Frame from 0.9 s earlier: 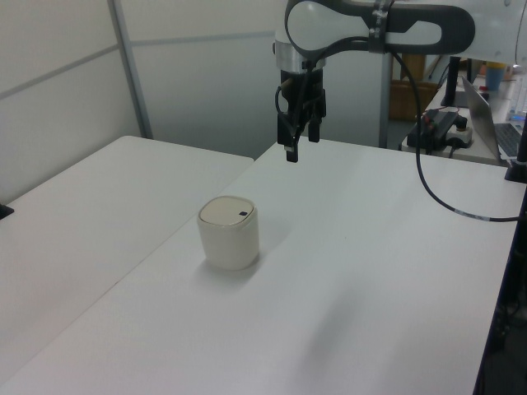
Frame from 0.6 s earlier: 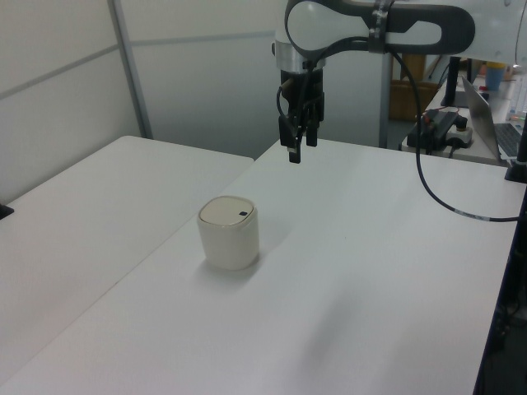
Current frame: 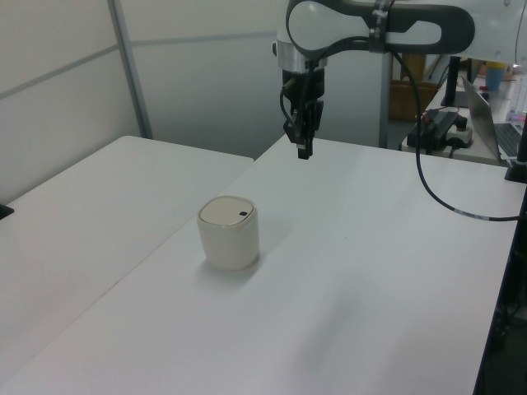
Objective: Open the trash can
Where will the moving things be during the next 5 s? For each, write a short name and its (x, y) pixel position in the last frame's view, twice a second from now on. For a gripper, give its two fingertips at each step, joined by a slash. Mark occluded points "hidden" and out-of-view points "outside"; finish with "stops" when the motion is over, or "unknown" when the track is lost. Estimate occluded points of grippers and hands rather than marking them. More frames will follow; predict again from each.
cream trash can lid: (226, 211) (226, 211) (226, 211) (226, 211) (226, 211) (225, 210) (217, 200) (207, 189) stops
gripper: (307, 155)/(304, 158) (284, 168)/(284, 168) (249, 185)/(249, 185) (239, 201)/(239, 201) (240, 209)/(240, 210) (241, 211)/(240, 212) (236, 181)/(236, 181) (279, 150)/(279, 150) (300, 149)/(300, 149) (305, 155)/(296, 162) (312, 146)/(292, 164)

